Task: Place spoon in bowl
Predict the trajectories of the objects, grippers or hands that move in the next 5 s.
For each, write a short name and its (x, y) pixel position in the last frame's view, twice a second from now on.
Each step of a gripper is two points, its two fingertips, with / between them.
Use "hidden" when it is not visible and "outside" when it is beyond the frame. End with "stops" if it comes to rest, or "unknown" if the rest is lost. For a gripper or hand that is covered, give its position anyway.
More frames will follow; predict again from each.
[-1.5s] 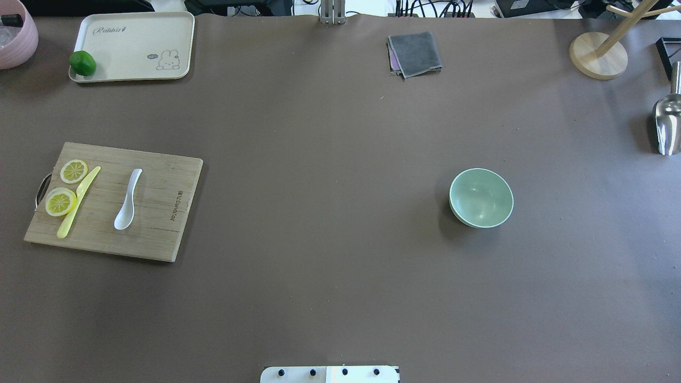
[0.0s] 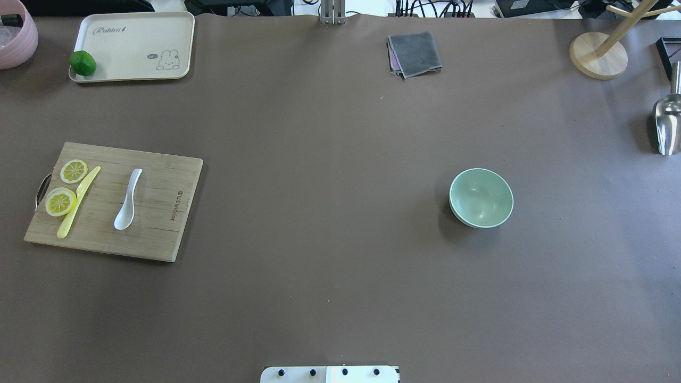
light green bowl: (481, 198) (481, 198) (481, 198) (481, 198) (481, 198) (481, 198) (481, 198) (481, 198) (476, 196) (445, 180) (399, 166)
robot's left gripper: outside outside outside outside outside outside outside/(20, 85) outside/(28, 90) outside/(32, 93) outside/(33, 93) (59, 103)/(92, 109)
robot's right gripper: outside outside outside outside (645, 118)/outside (568, 133)/(605, 125) (498, 164)/(532, 160) (486, 194)/(518, 189) (488, 199)/(500, 197) (474, 188)/(476, 188) (421, 173)/(423, 173)

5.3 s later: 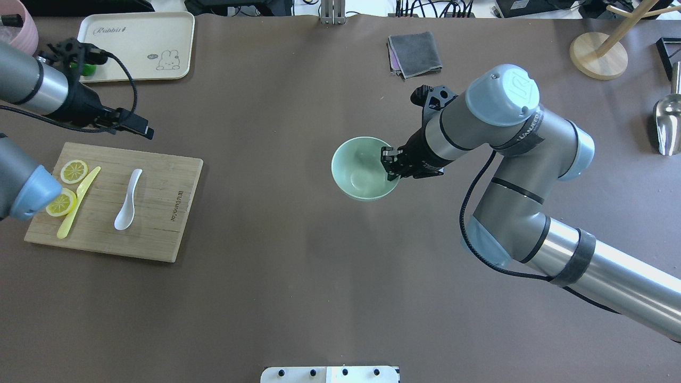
light green bowl: (365, 168) (345, 192) (336, 193) (328, 190) (321, 188) stops
white ceramic spoon: (128, 201) (128, 201) (128, 201) (128, 201) (128, 201) (128, 201) (128, 201) (128, 201) (128, 201) (132, 196) (221, 173)
robot's left gripper: (115, 129)/(149, 134) (133, 140)/(167, 147) (127, 136)/(161, 142) (123, 133)/(158, 140) (119, 134)/(154, 141) (107, 144)/(142, 151) (109, 170)/(144, 178) (114, 180)/(143, 187) (130, 189)/(139, 191) (139, 182)/(146, 184) (225, 159)/(233, 159)
robot's right gripper: (390, 177)/(393, 177) (371, 199)/(374, 199) (344, 207)/(346, 208) (342, 193)/(344, 194) (335, 188)/(355, 193) (337, 161)/(376, 173) (366, 142)/(405, 154) (375, 134)/(414, 145) (382, 131)/(421, 142) (385, 131)/(423, 143) (408, 146)/(446, 152)

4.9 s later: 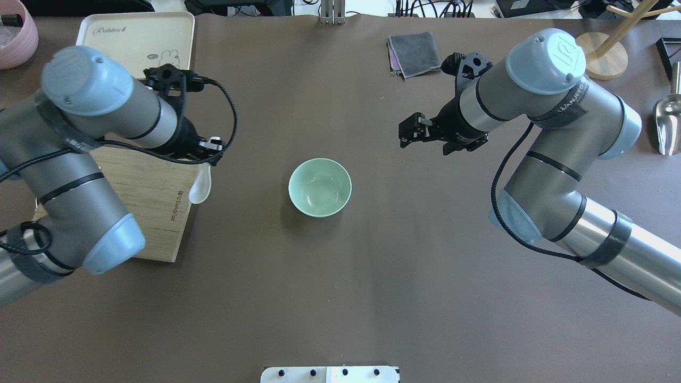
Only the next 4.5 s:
white ceramic spoon: (205, 173) (288, 172) (306, 174) (316, 176) (322, 178) stops
robot's left gripper: (206, 161)/(213, 161) (287, 159)/(294, 159) (319, 164)/(326, 164) (294, 170)/(323, 171) (204, 136)/(247, 147) (57, 81)/(99, 99) outside outside outside outside
robot's right gripper: (402, 143)/(441, 150) (441, 149)/(479, 153) (466, 138)/(503, 142) (484, 134)/(522, 141) (534, 141)/(573, 141) (641, 157)/(680, 149) outside outside outside outside

